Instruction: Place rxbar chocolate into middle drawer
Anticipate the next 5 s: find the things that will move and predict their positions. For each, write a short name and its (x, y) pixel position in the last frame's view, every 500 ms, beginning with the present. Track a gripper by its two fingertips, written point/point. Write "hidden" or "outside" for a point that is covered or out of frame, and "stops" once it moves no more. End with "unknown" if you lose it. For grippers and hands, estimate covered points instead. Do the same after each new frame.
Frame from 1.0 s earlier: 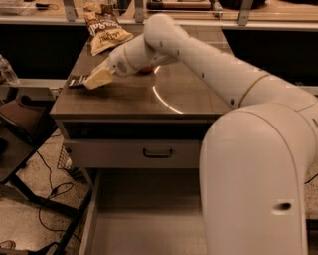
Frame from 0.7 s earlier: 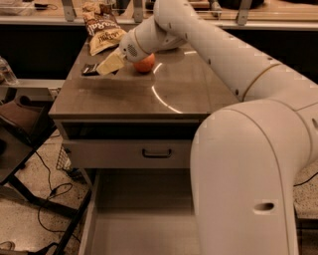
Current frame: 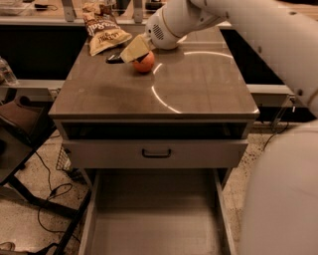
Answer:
black rxbar chocolate bar: (127, 57) (138, 67) (150, 101) (163, 147) (168, 190) (169, 193) (171, 204) (166, 215) (161, 221) (159, 223) (159, 222)
robot gripper with yellow fingers: (123, 58)/(128, 51) (134, 68)/(139, 60) (147, 102)/(153, 93) (162, 151)/(171, 139) (168, 195)/(178, 181) (169, 199)/(179, 185) (171, 209)/(180, 197) (166, 221)/(174, 209) (161, 227)/(167, 213) (158, 229)/(164, 215) (158, 228)/(164, 214)

